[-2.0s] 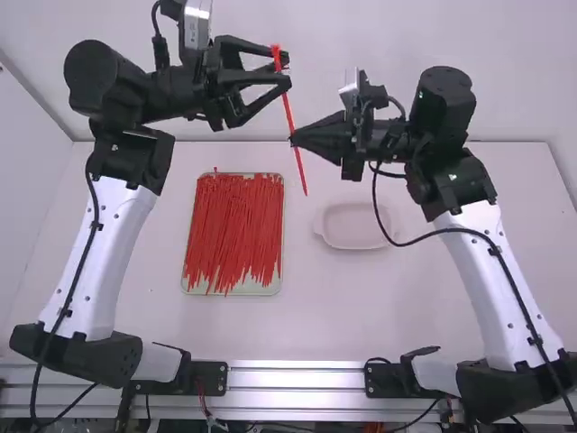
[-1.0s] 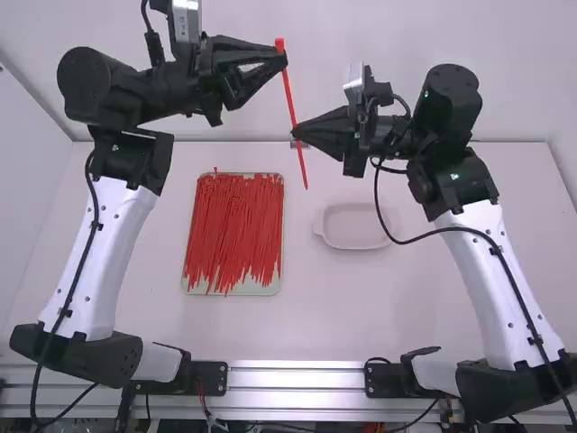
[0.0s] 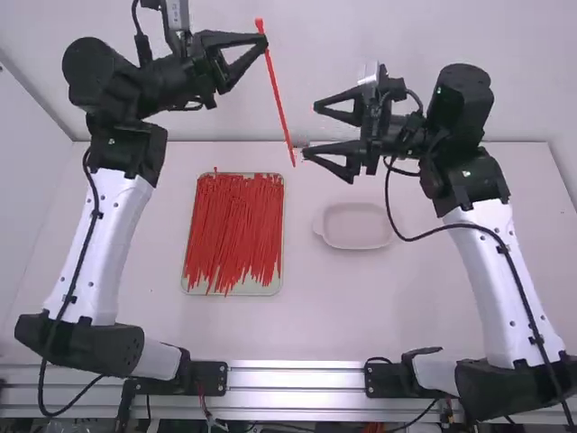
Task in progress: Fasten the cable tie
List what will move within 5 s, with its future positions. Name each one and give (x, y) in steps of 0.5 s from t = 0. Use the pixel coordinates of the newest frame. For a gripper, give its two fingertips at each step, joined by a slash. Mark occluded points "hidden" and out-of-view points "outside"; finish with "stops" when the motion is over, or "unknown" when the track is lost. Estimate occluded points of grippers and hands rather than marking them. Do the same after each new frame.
red cable tie: (276, 92) (275, 114) (273, 135) (272, 152) (271, 155) (279, 154) (290, 153) (291, 151) (292, 146) (292, 140) (290, 132)
robot's left gripper: (264, 39)/(264, 39) (266, 49)/(266, 49) (267, 75)/(267, 75) (270, 84)/(270, 84) (274, 87)/(274, 87) (275, 86)/(275, 86) (288, 86)/(288, 86) (289, 85)/(289, 85) (289, 85)/(289, 85) (289, 86)/(289, 86) (289, 91)/(289, 91)
robot's right gripper: (306, 151)/(317, 108) (315, 184)/(322, 132) (302, 192)/(302, 134) (290, 202)/(278, 152) (279, 209)/(264, 171) (288, 198)/(283, 177) (285, 191)/(284, 186) (288, 189)/(287, 183) (286, 184)/(286, 184) (287, 180)/(287, 180) (289, 167)/(289, 167)

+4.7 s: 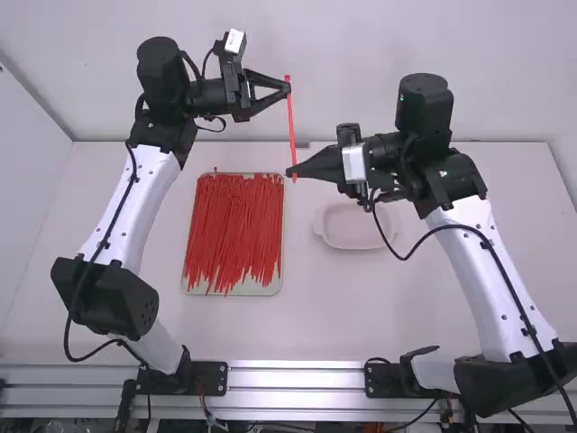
red cable tie: (292, 138) (288, 128) (284, 118) (280, 108) (281, 113) (282, 118) (279, 122) stops
robot's left gripper: (289, 87)/(289, 87) (289, 92)/(289, 92) (289, 89)/(289, 89) (277, 81)/(277, 81) (277, 87)/(277, 87) (277, 91)/(277, 91) (277, 95)/(277, 95) (277, 99)/(277, 99) stops
robot's right gripper: (288, 173)/(288, 173) (282, 148)/(282, 148) (286, 111)/(286, 111) (275, 136)/(275, 136) (280, 134)/(280, 134) (280, 133)/(280, 133) (271, 141)/(271, 141) (269, 142)/(269, 142) (269, 141)/(269, 141) (269, 140)/(269, 140) (269, 134)/(269, 134)

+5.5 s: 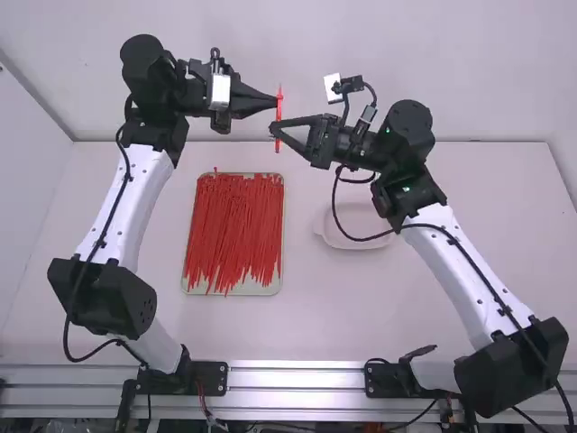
red cable tie: (279, 121) (279, 119) (283, 119) (286, 119) (289, 119) (292, 118) (290, 125) (298, 131) (303, 136) (305, 142) (305, 146)
robot's left gripper: (281, 103)/(281, 103) (281, 105)/(281, 105) (286, 105)/(286, 105) (288, 108)/(288, 108) (293, 108)/(293, 108) (295, 109)/(295, 109) (293, 116)/(293, 116) (307, 124)/(307, 124) (309, 126)/(309, 126) (309, 130)/(309, 130) (308, 137)/(308, 137)
robot's right gripper: (273, 125)/(273, 125) (274, 120)/(274, 120) (274, 119)/(274, 119) (278, 119)/(278, 119) (284, 115)/(284, 115) (286, 115)/(288, 113) (304, 113)/(309, 107) (304, 110)/(308, 103) (306, 107)/(306, 107) (306, 109)/(306, 109) (305, 112)/(305, 112)

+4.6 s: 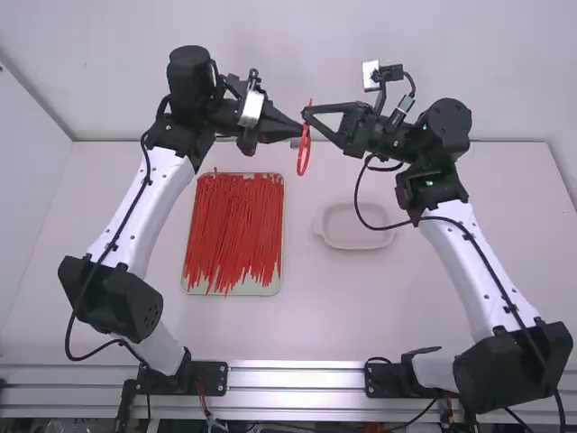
red cable tie: (305, 143) (305, 147) (305, 141) (307, 138) (307, 140) (305, 144) (306, 146) (307, 152) (310, 146) (312, 141) (312, 121)
robot's left gripper: (309, 133)/(309, 133) (308, 140)/(308, 140) (308, 156)/(308, 156) (293, 128)/(292, 135) (315, 128)/(310, 147) (313, 136)/(313, 136) (314, 139)/(314, 139) (313, 164)/(313, 164) (308, 199)/(308, 199) (307, 194)/(307, 194) (303, 171)/(303, 171)
robot's right gripper: (305, 111)/(305, 111) (304, 111)/(304, 111) (306, 106)/(306, 106) (310, 106)/(310, 106) (310, 107)/(310, 107) (307, 108)/(307, 108) (308, 109)/(308, 109) (309, 111)/(309, 111) (316, 113)/(316, 113) (339, 112)/(342, 112) (311, 147)/(318, 137)

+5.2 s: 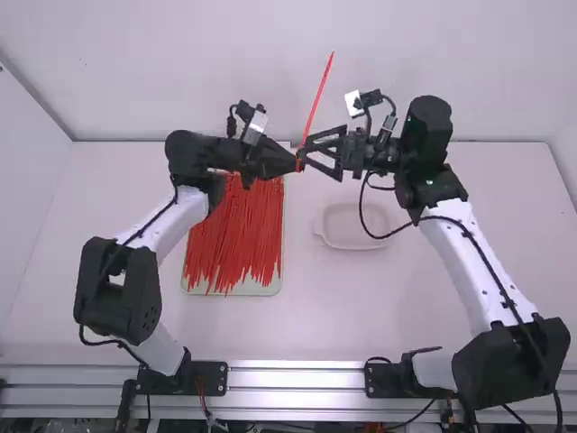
red cable tie: (313, 116) (311, 110) (324, 103) (361, 113) (378, 145) (378, 172) (371, 192) (358, 209) (356, 215) stops
robot's left gripper: (304, 165)/(304, 165) (305, 162)/(305, 162) (307, 138)/(301, 172) (306, 152)/(307, 173) (284, 171)/(297, 185) (265, 165)/(280, 179) (267, 160)/(281, 174) (267, 160)/(281, 174) (263, 161)/(277, 174) (239, 156)/(257, 170) (242, 154)/(261, 172)
robot's right gripper: (298, 153)/(306, 140) (297, 142)/(297, 142) (296, 146)/(296, 146) (352, 143)/(352, 143) (367, 174)/(367, 174) (367, 202)/(367, 202) (362, 211)/(362, 211) (343, 209)/(357, 211) (338, 203)/(368, 208) (340, 197)/(375, 201) (369, 191)/(403, 194)

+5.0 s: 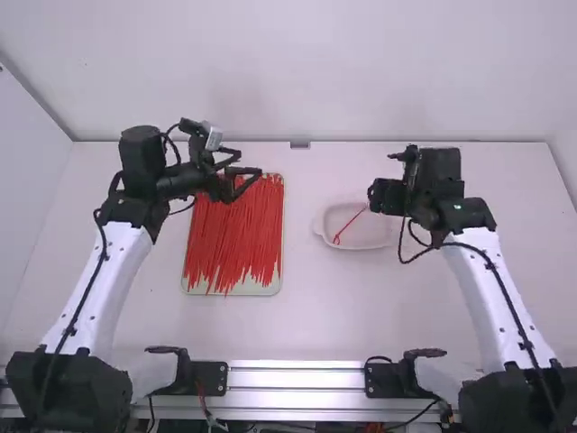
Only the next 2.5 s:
robot's left gripper: (242, 154)/(261, 172) (225, 169)/(243, 182) (206, 209)/(214, 212) (192, 237)/(192, 237) (193, 252)/(193, 252) (189, 248)/(189, 248)
robot's right gripper: (369, 191)/(403, 194) (409, 193)/(433, 194) (423, 205)/(431, 205) (419, 237)/(419, 237) (412, 252)/(412, 252) (416, 247)/(416, 247)

